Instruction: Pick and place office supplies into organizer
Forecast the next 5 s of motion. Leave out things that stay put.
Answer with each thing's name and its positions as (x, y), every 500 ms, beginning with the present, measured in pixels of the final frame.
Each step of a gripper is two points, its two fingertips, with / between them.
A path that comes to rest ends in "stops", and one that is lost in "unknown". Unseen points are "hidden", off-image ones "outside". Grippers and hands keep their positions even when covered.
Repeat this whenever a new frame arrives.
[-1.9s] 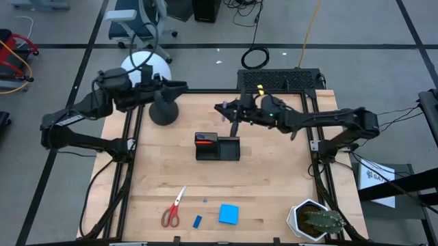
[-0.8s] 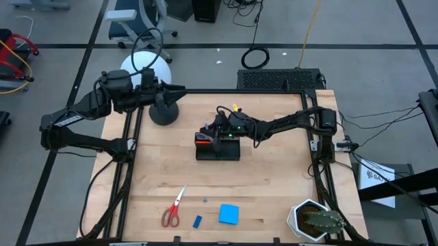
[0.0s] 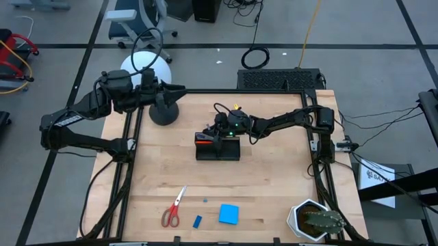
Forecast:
robot's left gripper: (185, 87)/(187, 91) (185, 89)/(187, 93) (185, 92)/(187, 96) (188, 108)/(188, 113) (188, 110)/(188, 115) (187, 109)/(188, 113) (193, 124)/(193, 129) (201, 154)/(201, 161) (205, 185)/(203, 193) (219, 203)/(219, 210) (219, 214)/(220, 221)
robot's right gripper: (203, 131)/(203, 131) (202, 136)/(203, 133) (202, 132)/(202, 129) (210, 122)/(210, 117) (219, 140)/(219, 135) (229, 171)/(228, 166) (241, 184)/(239, 179) (241, 187)/(238, 178) (241, 202)/(237, 191) (244, 207)/(240, 196) (244, 213)/(239, 202)

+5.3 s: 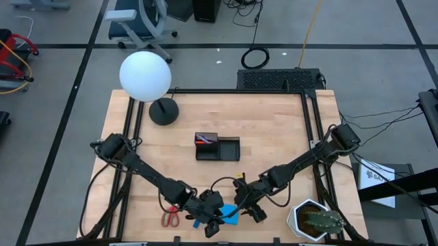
blue sticky note pad: (229, 214) (229, 214) (229, 214) (229, 215) (230, 218) (231, 219) (231, 215) (232, 205) (233, 195) (233, 188) (234, 182)
robot's left gripper: (223, 216)/(224, 222) (216, 211)/(218, 218) (216, 213)/(218, 219) (221, 220)/(223, 225) (223, 218)/(225, 224) (223, 218)/(225, 224) (223, 219)/(225, 224) (219, 211)/(220, 213) (215, 190)/(215, 191) (209, 178)/(210, 180) (210, 175)/(210, 176)
robot's right gripper: (241, 214)/(235, 204) (238, 216)/(233, 206) (238, 217)/(233, 207) (238, 216)/(233, 206) (239, 217)/(234, 208) (240, 211)/(239, 209) (239, 208)/(239, 208) (235, 197)/(235, 197) (235, 187)/(235, 187) (233, 172)/(233, 172) (234, 175)/(233, 170)

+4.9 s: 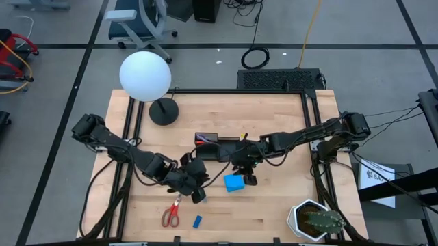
blue sticky note pad: (234, 182) (234, 182) (232, 183) (226, 187) (220, 194) (224, 195) (227, 193) (230, 189) stops
robot's left gripper: (209, 176)/(210, 178) (211, 169)/(212, 171) (211, 169)/(212, 171) (211, 168)/(212, 169) (209, 179)/(209, 180) (209, 190)/(210, 191) (216, 199)/(216, 200) (221, 194)/(221, 195) (222, 189)/(223, 190) stops
robot's right gripper: (234, 174)/(233, 170) (242, 182)/(240, 171) (241, 188)/(239, 178) (240, 191)/(238, 181) (238, 192)/(237, 188) (238, 193)/(238, 188) (238, 189)/(238, 182) (235, 188)/(237, 183) (241, 188)/(246, 186) (235, 183)/(240, 183) (238, 187)/(243, 186)

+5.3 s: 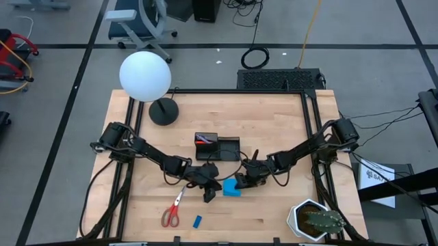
blue sticky note pad: (232, 187) (236, 189) (234, 187) (227, 180) (221, 163) (229, 150) (232, 140) (233, 138) (234, 136) (234, 134) (231, 137)
robot's left gripper: (221, 187)/(221, 189) (227, 191)/(228, 192) (227, 191)/(227, 193) (217, 177)/(217, 178) (207, 159)/(208, 161) (204, 163)/(205, 164) (201, 160)/(202, 161) (197, 152)/(197, 153) (199, 143)/(199, 145) (201, 138)/(201, 139) (201, 137)/(202, 138)
robot's right gripper: (235, 188)/(240, 188) (234, 188)/(238, 187) (232, 185)/(232, 185) (225, 180)/(225, 180) (218, 162)/(218, 162) (225, 149)/(225, 149) (229, 139)/(229, 139) (231, 137)/(231, 137) (232, 134)/(232, 134) (231, 133)/(231, 133) (228, 135)/(228, 135)

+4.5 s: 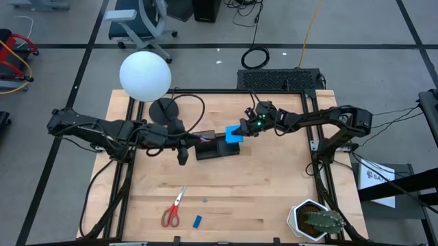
blue sticky note pad: (234, 134) (231, 137) (229, 138) (224, 143) (222, 143) (222, 143) (222, 144) (222, 144) (227, 139) (232, 135) (232, 135)
robot's right gripper: (231, 133)/(231, 133) (228, 135)/(228, 135) (226, 137)/(227, 137) (225, 136)/(228, 137) (222, 129)/(224, 130) (223, 134)/(226, 135) (223, 136)/(225, 134) (223, 144)/(224, 140) (228, 148)/(229, 143) (226, 134)/(228, 129) (234, 129)/(236, 124)

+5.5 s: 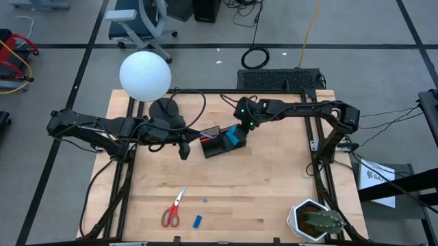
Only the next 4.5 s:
robot's right gripper: (236, 131)/(239, 127) (233, 134)/(234, 133) (230, 135)/(230, 135) (232, 128)/(232, 128) (228, 126)/(228, 126) (234, 123)/(234, 123) (233, 125)/(233, 125) (233, 125)/(234, 126) (232, 125)/(235, 128) (231, 130)/(233, 132)

